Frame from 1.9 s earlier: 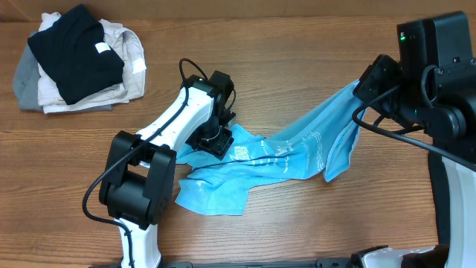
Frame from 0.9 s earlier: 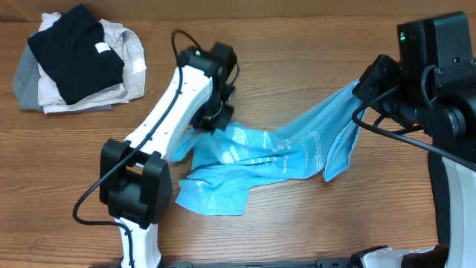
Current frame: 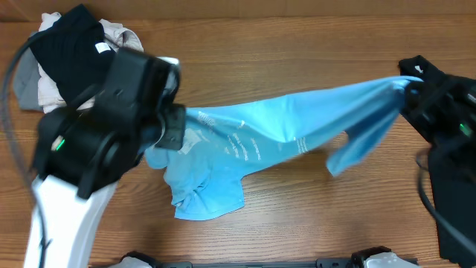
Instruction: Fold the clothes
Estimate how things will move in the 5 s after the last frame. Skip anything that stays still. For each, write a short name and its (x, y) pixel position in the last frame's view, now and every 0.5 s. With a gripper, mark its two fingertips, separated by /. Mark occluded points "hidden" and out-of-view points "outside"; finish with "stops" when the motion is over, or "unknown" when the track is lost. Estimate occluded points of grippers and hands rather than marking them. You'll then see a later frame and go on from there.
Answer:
light blue T-shirt: (268, 136) (279, 148) (265, 143) (254, 138) stops
robot's left gripper: (167, 117)/(167, 117) (126, 67)/(126, 67) (153, 62)/(192, 62) (130, 86)/(174, 80) (112, 128)/(163, 115) (122, 200)/(166, 181) (154, 231)/(192, 216) (166, 226)/(198, 216) (166, 223)/(198, 217) (174, 207)/(206, 201) (176, 210)/(206, 198)
robot's right gripper: (412, 90)/(412, 90) (431, 67)/(431, 67) (359, 24)/(388, 57) (372, 43)/(403, 78) (393, 66)/(428, 103) (359, 140)/(394, 172) (351, 139)/(385, 168) (351, 136)/(385, 165) stops

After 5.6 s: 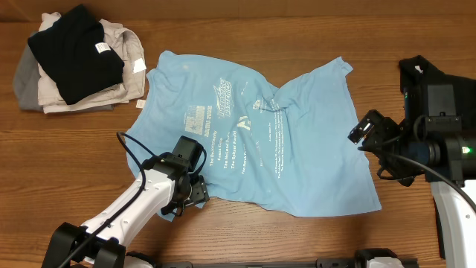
robot's left gripper: (175, 205)/(200, 196) (176, 202)/(194, 195) (190, 184)/(190, 184) (188, 161)/(209, 153) (190, 186)/(209, 181) (196, 195)/(216, 191) (195, 185)/(214, 182) (200, 181)/(201, 181) (201, 179)/(201, 179) stops
robot's right gripper: (352, 134)/(386, 162) (352, 133)/(386, 161) (352, 132)/(386, 161) (352, 133)/(386, 161) (351, 131)/(385, 160) (347, 134)/(382, 161) (350, 135)/(385, 162) (358, 138)/(391, 168) (370, 167)/(392, 202) (364, 192)/(371, 208) (362, 200)/(368, 216)

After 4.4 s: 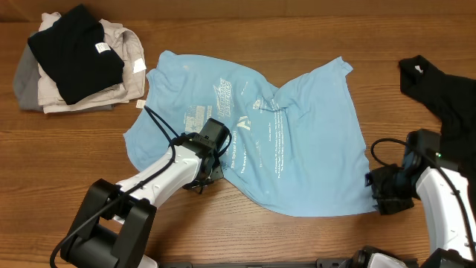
light blue T-shirt: (256, 136) (256, 136) (256, 136) (256, 136) (256, 136) (256, 137) (261, 130) (281, 127) (284, 139) (287, 130) (281, 48)
robot's left gripper: (202, 177)/(202, 177) (203, 177)/(203, 177) (203, 177)/(203, 177) (203, 178)/(203, 178) (203, 178)/(203, 178) (203, 179)/(203, 179) (196, 161)/(196, 161) (162, 141)/(162, 141) (121, 141)/(121, 141) outside outside
robot's right gripper: (366, 188)/(374, 206) (362, 199)/(368, 215) (363, 198)/(370, 218) (364, 199)/(371, 219) (364, 201)/(369, 216) (367, 207)/(367, 207) (387, 179)/(387, 179) (439, 126)/(439, 126) (460, 116)/(460, 116) (428, 23)/(428, 23) outside

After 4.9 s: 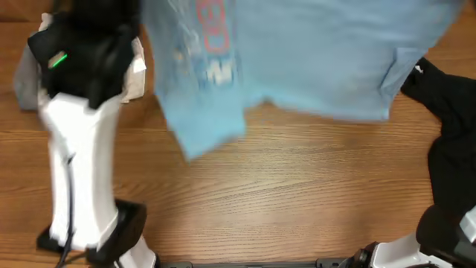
light blue T-shirt: (290, 52) (256, 47) (269, 91) (268, 96) (268, 98) (268, 110) (266, 119) (265, 124) (265, 128) stops
robot's left gripper: outside (120, 43)/(121, 43) (176, 106)/(176, 106) (203, 140)/(203, 140) (224, 164)/(224, 164) (199, 192)/(200, 192) (182, 223)/(182, 223) (182, 237)/(183, 237) (172, 251)/(185, 252) (187, 234)/(219, 238) (176, 241)/(213, 237)
robot's right gripper: outside (460, 41)/(460, 42) (386, 108)/(386, 109) (411, 136)/(411, 136) (427, 144)/(427, 145) (426, 146)/(426, 146) (430, 155)/(430, 155) (432, 154)/(433, 154) (424, 145)/(439, 168) (409, 134)/(434, 167) (402, 133)/(429, 165)

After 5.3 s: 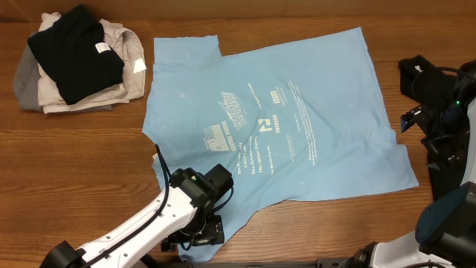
robot's left gripper: (175, 248)/(211, 242) (180, 243)/(214, 233) (171, 249)/(202, 239) (178, 245)/(206, 236) (194, 242)/(200, 240) (196, 242)/(199, 240) (196, 241)/(200, 240) (196, 241)/(199, 240) (196, 242)/(200, 240) (198, 241)/(199, 241) (190, 242)/(190, 242)
robot's right gripper: (402, 133)/(429, 165) (395, 140)/(421, 170) (394, 136)/(419, 167) (395, 135)/(418, 166) (403, 140)/(416, 159) (427, 176)/(434, 198) (416, 175)/(423, 197) (412, 182)/(417, 200) (407, 179)/(413, 196) (410, 188)/(411, 192) (410, 195)/(410, 195)

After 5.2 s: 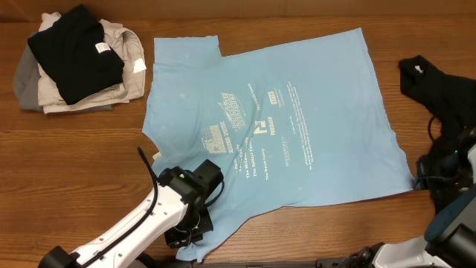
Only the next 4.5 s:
light blue T-shirt: (266, 132) (266, 128) (266, 117) (266, 111) stops
robot's left gripper: (190, 241)/(191, 241) (196, 231)/(197, 231) (186, 182)/(186, 181) (179, 171)/(180, 171) (171, 165)/(172, 165) (174, 150)/(175, 149) (164, 148)/(173, 144) (142, 153)/(175, 139) (180, 166)/(180, 166) (186, 176)/(186, 176)
robot's right gripper: (417, 190)/(417, 190) (427, 176)/(427, 176) (423, 141)/(423, 141) (401, 108)/(401, 108) (404, 101)/(404, 101) (397, 95)/(397, 95) (384, 89)/(387, 100) (396, 75)/(411, 100) (392, 99)/(392, 99) (374, 115)/(375, 115)

